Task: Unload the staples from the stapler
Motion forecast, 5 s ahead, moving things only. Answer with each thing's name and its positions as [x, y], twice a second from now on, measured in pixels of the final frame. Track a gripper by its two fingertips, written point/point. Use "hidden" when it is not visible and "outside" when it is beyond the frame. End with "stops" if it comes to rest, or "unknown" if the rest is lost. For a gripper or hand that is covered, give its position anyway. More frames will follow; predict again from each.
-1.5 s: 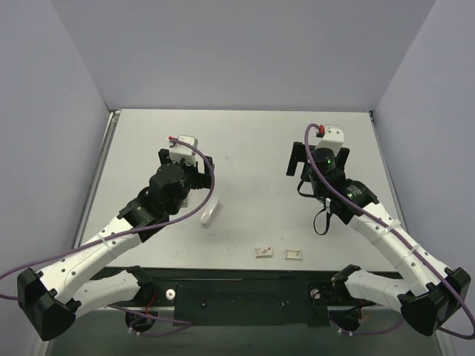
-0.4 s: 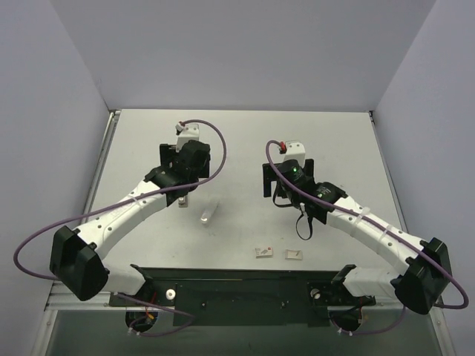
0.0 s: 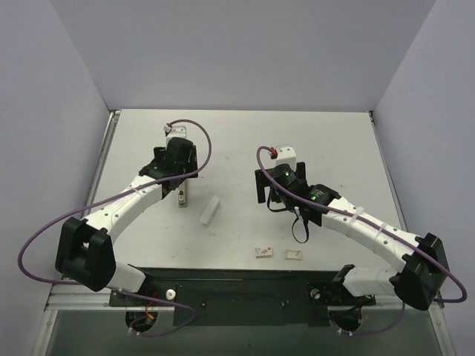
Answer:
grey and black stapler: [182, 187] [182, 187] [182, 187] [182, 187] [183, 187] [185, 188] [188, 187] [198, 180] [215, 200] [221, 233] [222, 243]
robot's left gripper: [167, 169]/[189, 168] [171, 175]/[192, 175] [170, 177]/[191, 177] [175, 175]/[187, 174] [177, 174]/[186, 173] [178, 174]/[185, 174] [185, 175]/[193, 175] [194, 166]/[202, 167] [215, 183]/[221, 187] [224, 217]/[226, 223] [225, 225]/[225, 232]
robot's right gripper: [261, 190]/[289, 184] [256, 197]/[283, 190] [251, 203]/[278, 194] [247, 205]/[273, 195] [245, 206]/[272, 196] [245, 206]/[271, 196] [251, 203]/[278, 193] [260, 203]/[288, 193] [264, 219]/[286, 201] [253, 232]/[266, 206] [244, 241]/[248, 216]

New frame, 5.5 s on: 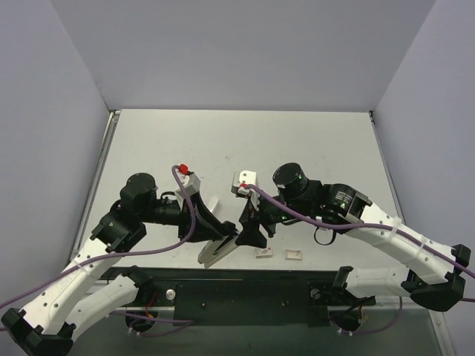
grey and black stapler: [220, 245] [220, 245] [221, 246] [224, 243] [230, 234] [240, 223] [248, 213] [250, 206] [252, 201] [251, 201] [249, 198]
robot's left gripper: [223, 227]/[223, 235] [223, 228]/[222, 236] [223, 229]/[222, 237] [225, 223]/[224, 232] [229, 213]/[229, 222] [240, 205]/[243, 212] [247, 193]/[252, 200] [251, 186]/[256, 192] [252, 183]/[257, 189] [253, 180]/[258, 185] [254, 173]/[260, 177]
robot's right gripper: [236, 241]/[238, 222] [233, 238]/[234, 225] [233, 236]/[233, 232] [246, 243]/[246, 238] [252, 237]/[258, 222] [262, 197]/[263, 196] [274, 177]/[277, 176] [267, 174]/[269, 174] [263, 176]/[264, 176] [266, 186]/[268, 186] [262, 194]/[264, 193]

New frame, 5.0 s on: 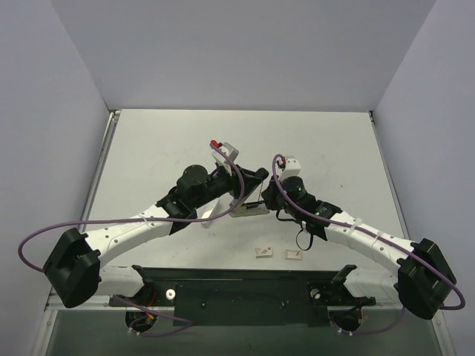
grey and black stapler: [249, 198] [249, 194] [251, 191] [252, 187] [252, 186] [252, 185] [240, 189] [233, 192] [226, 195] [221, 200] [216, 205]
robot's left gripper: [254, 172]/[260, 177] [256, 165]/[262, 169] [258, 156]/[264, 160] [264, 149]/[271, 153] [265, 149]/[272, 153] [257, 150]/[264, 154] [241, 155]/[248, 159] [229, 156]/[237, 160] [220, 161]/[227, 164] [212, 171]/[219, 173] [206, 186]/[212, 187]
robot's right gripper: [262, 194]/[263, 194] [254, 200]/[256, 200] [251, 202]/[253, 202] [248, 202]/[249, 201] [248, 200]/[249, 200] [256, 192]/[258, 191] [269, 188]/[270, 188] [258, 223]/[259, 222] [242, 232]/[244, 231] [240, 225]/[241, 224] [243, 220]/[245, 219]

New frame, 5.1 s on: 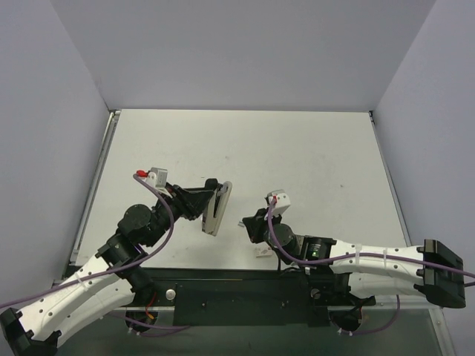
grey and black stapler: [215, 206] [219, 217] [223, 223] [228, 229] [231, 233] [232, 233] [227, 220] [203, 188] [182, 175] [176, 176] [175, 180]
robot's left gripper: [206, 188]/[212, 190] [211, 197]/[216, 200] [221, 209]/[226, 214] [229, 209]/[232, 214] [239, 216]/[241, 223] [241, 220]/[243, 227] [231, 200]/[236, 206] [194, 167]/[202, 168] [172, 158]/[181, 157] [169, 162]/[177, 161] [169, 167]/[176, 165]
robot's right gripper: [243, 218]/[245, 218] [243, 211]/[245, 210] [242, 220]/[244, 219] [235, 231]/[236, 229] [234, 235]/[235, 233] [241, 234]/[241, 232] [255, 217]/[256, 215] [266, 211]/[268, 209] [266, 214]/[267, 212] stops

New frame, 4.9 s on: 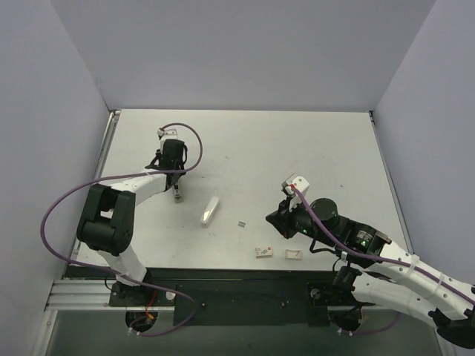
white stapler: [210, 211] [210, 211] [210, 211] [210, 211] [210, 211] [210, 211] [210, 211] [210, 213] [223, 221] [239, 231] [249, 247]
robot's left gripper: [169, 169]/[176, 167] [163, 163]/[183, 160] [180, 151]/[202, 151] [209, 173]/[229, 180] [209, 185]/[228, 194] [206, 195]/[224, 204] [206, 202]/[219, 209] [207, 206]/[215, 210] [217, 206]/[224, 209] [239, 219]/[245, 224] [256, 240]/[257, 248]
robot's right gripper: [266, 217]/[268, 215] [265, 218]/[268, 215] [265, 223]/[275, 214] [271, 228]/[284, 217] [268, 230]/[283, 218] [265, 233]/[280, 220] [264, 234]/[279, 221] [261, 234]/[276, 222] [262, 234]/[277, 221] [261, 242]/[272, 226] [261, 254]/[267, 238]

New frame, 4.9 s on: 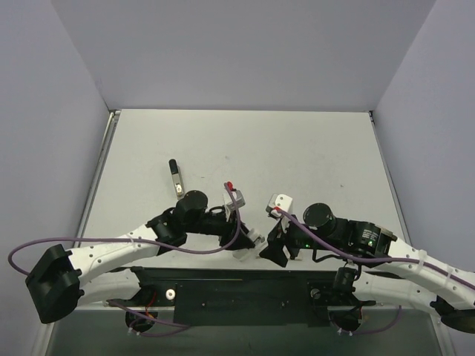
white stapler: [249, 245] [252, 255] [254, 262] [253, 263] [251, 262] [250, 263] [250, 265] [249, 263] [247, 256] [247, 244] [243, 232]
robot's left gripper: [253, 237]/[255, 244] [258, 250]/[258, 258] [260, 253]/[260, 262] [259, 254]/[259, 263] [258, 253]/[258, 262] [258, 254]/[257, 263] [258, 258]/[258, 267] [256, 253]/[256, 263] [252, 241]/[254, 251] [250, 230]/[254, 239] [245, 218]/[251, 225]
robot's right gripper: [260, 253]/[267, 236] [264, 255]/[269, 241] [263, 256]/[266, 246] [261, 257]/[263, 249] [260, 261]/[262, 251] [260, 261]/[261, 255] [260, 264]/[260, 259] [259, 263]/[260, 258] [260, 268]/[261, 264] [266, 253]/[271, 245] [264, 227]/[266, 225]

